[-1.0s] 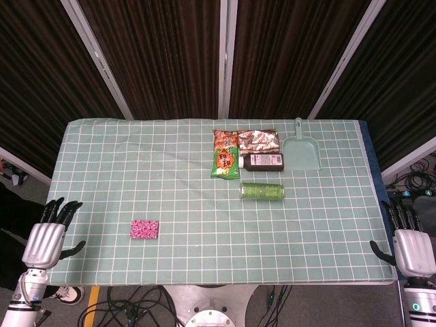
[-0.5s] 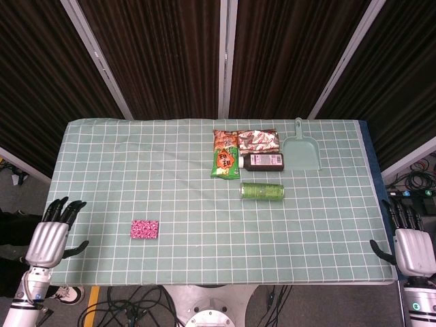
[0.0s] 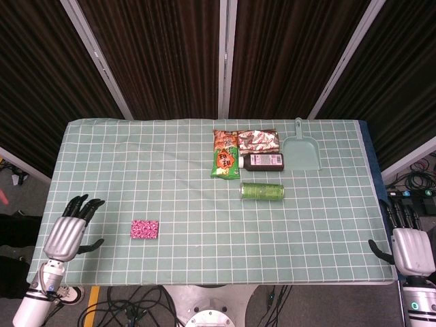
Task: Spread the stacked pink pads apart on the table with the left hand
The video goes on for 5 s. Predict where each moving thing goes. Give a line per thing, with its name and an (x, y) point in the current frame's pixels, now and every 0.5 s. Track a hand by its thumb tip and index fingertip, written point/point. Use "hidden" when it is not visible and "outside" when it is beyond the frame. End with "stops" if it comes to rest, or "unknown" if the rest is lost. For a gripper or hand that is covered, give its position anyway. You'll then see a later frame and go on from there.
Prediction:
pink patterned pad: (144, 229) (144, 229) (144, 229) (144, 229) (144, 229) (144, 229) (144, 229) (144, 229) (144, 229) (134, 218) (118, 207)
left robot hand: (103, 240)/(104, 201) (134, 240)/(141, 204) (150, 245)/(161, 211) (148, 244)/(157, 210) (147, 243)/(156, 209) (145, 241)/(153, 208) (146, 240)/(155, 208) (146, 239)/(155, 208) (146, 238)/(154, 208) (135, 229)/(141, 198) (120, 217)/(124, 188)

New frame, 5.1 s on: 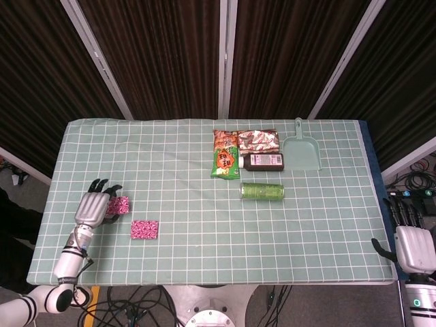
pink patterned pad: (144, 230) (144, 230) (144, 230) (144, 230) (144, 230) (144, 230) (145, 228) (145, 226) (152, 214) (170, 203) (175, 197)
left robot hand: (118, 215)/(122, 187) (126, 219)/(131, 189) (143, 241)/(152, 210) (143, 242)/(152, 211) (145, 241)/(154, 211) (146, 240)/(153, 209) (146, 238)/(153, 208) (146, 236)/(153, 207) (153, 224)/(161, 196) (171, 213)/(180, 185) (167, 209)/(175, 178)
right robot hand: (373, 239)/(384, 199) (373, 239)/(383, 199) (373, 240)/(384, 200) (375, 240)/(387, 200) (376, 240)/(388, 200) (376, 240)/(388, 200) (376, 240)/(388, 200) (376, 240)/(388, 200) (377, 239)/(390, 199) (381, 238)/(395, 199) (380, 239)/(394, 199)

